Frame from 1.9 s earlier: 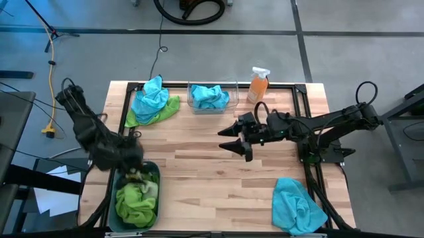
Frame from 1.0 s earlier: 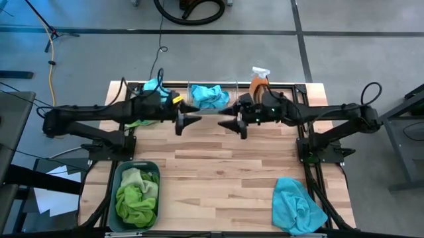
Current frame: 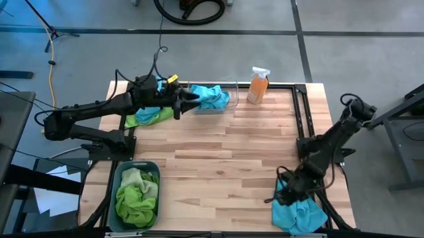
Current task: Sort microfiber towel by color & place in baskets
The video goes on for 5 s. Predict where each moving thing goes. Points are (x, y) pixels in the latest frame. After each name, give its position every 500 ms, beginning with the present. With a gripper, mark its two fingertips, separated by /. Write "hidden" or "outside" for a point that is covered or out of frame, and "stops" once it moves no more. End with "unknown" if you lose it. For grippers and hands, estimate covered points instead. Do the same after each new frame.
blue microfiber towel: (296, 207) (296, 208) (296, 210) (287, 203) (243, 162) (209, 118) (207, 79) (204, 77) (212, 88) (211, 92) (211, 93)
robot's left gripper: (200, 97)/(201, 103) (200, 98)/(201, 104) (200, 96)/(201, 102) (189, 83)/(188, 90) (178, 74)/(176, 81) (175, 72)/(173, 79) (168, 58)/(167, 64) (163, 56)/(163, 64) (164, 59)/(163, 67) (166, 60)/(165, 68) (170, 63)/(170, 71)
robot's right gripper: (287, 206)/(299, 201) (286, 208)/(297, 203) (287, 212)/(295, 209) (284, 207)/(284, 207) (245, 178)/(245, 178) (212, 112)/(212, 112) (214, 64)/(214, 64) (211, 70)/(211, 70) (223, 84)/(223, 84) (211, 87)/(211, 87) (215, 103)/(215, 103)

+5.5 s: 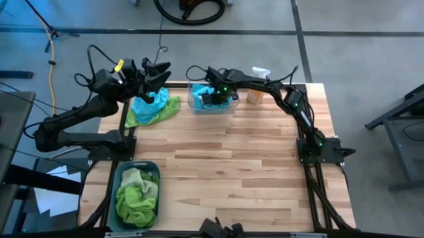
robot's left gripper: (171, 64)/(171, 72) (173, 67)/(174, 74) (173, 67)/(174, 74) (174, 67)/(174, 75) (174, 67)/(174, 75) (174, 67)/(174, 75) (174, 67)/(174, 74) (174, 67)/(174, 74) (183, 79)/(185, 85) (182, 88)/(187, 93) (149, 103)/(156, 109)
robot's right gripper: (215, 105)/(217, 105) (212, 102)/(219, 101) (211, 89)/(218, 87) (208, 79)/(216, 78) (214, 81)/(222, 79) (210, 97)/(217, 93) (209, 101)/(216, 99) (204, 81)/(212, 78) (223, 74)/(230, 68) (248, 98)/(255, 93) (246, 105)/(251, 102)

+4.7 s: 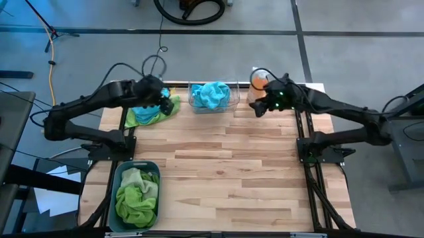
blue microfiber towel: (150, 101) (150, 101) (150, 101) (150, 101) (149, 102) (156, 92) (165, 78) (182, 68) (210, 65) (224, 71) (218, 78)
robot's left gripper: (164, 94)/(171, 99) (150, 104)/(156, 110) (149, 104)/(152, 111) (148, 103)/(150, 111) (147, 106)/(149, 111) (143, 108)/(143, 108) (151, 77)/(151, 77) (170, 34)/(170, 34) (211, 33)/(211, 33) (218, 47)/(218, 47) (207, 57)/(207, 57)
robot's right gripper: (249, 104)/(255, 101) (245, 106)/(250, 103) (245, 105)/(250, 102) (245, 104)/(250, 101) (245, 104)/(250, 101) (245, 103)/(251, 100) (245, 102)/(250, 98) (243, 97)/(248, 94) (242, 96)/(247, 92) (243, 95)/(248, 91) (250, 86)/(255, 82)

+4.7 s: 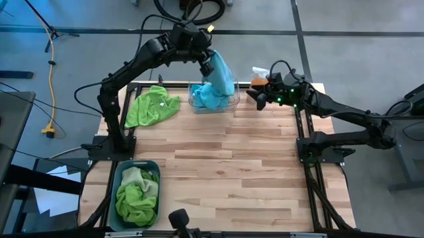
blue microfiber towel: (211, 95) (211, 95) (211, 97) (211, 97) hidden hidden hidden (209, 105) stops
blue microfiber towel: (221, 75) (216, 81) (211, 91) (212, 92) (212, 93) (212, 94) (212, 97) stops
robot's left gripper: (214, 53)/(214, 53) (205, 62)/(205, 62) (189, 90)/(189, 90) (213, 75)/(213, 75) (218, 76)/(218, 76) (214, 84)/(214, 84) (211, 91)/(211, 91) (210, 101)/(210, 101) (210, 96)/(212, 96) (208, 86)/(213, 88) (198, 75)/(202, 78)
robot's right gripper: (246, 91)/(251, 87) (250, 86)/(255, 82) stops

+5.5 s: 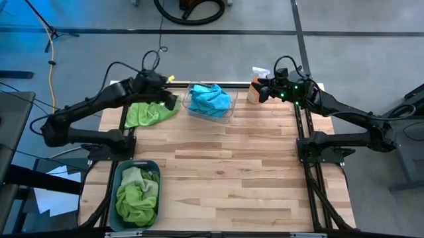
green microfiber towel: (152, 108) (152, 108) (152, 108) (152, 109) (152, 111) (161, 106) (166, 90) (166, 128) (174, 172) (134, 193) (134, 192)
robot's left gripper: (173, 93)/(178, 96) (154, 108)/(160, 110) (154, 116)/(159, 118) (153, 119)/(158, 121) (160, 126)/(160, 126) (160, 98)/(160, 98) (151, 78)/(151, 78) (152, 110)/(152, 110) (151, 168)/(151, 168) (120, 183)/(120, 183) (116, 179)/(116, 179)
robot's right gripper: (252, 83)/(257, 80) (251, 81)/(257, 78) (251, 81)/(257, 78) (251, 81)/(257, 78) (251, 81)/(257, 78) (251, 80)/(257, 78) (249, 77)/(252, 76) (244, 93)/(247, 91) (241, 110)/(242, 107) stops

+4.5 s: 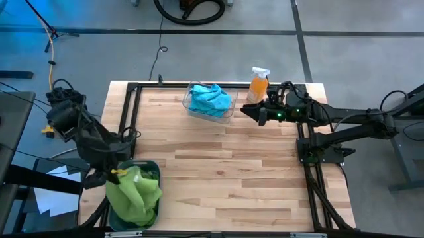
robot's left gripper: (120, 183)/(120, 183) (116, 179)/(116, 179) (135, 194)/(135, 194) (136, 198)/(136, 198) (139, 186)/(139, 186) (135, 188)/(135, 188) (139, 193)/(139, 193) (140, 193)/(140, 194) (139, 190)/(139, 198) (136, 191)/(134, 203) (129, 190)/(126, 201)

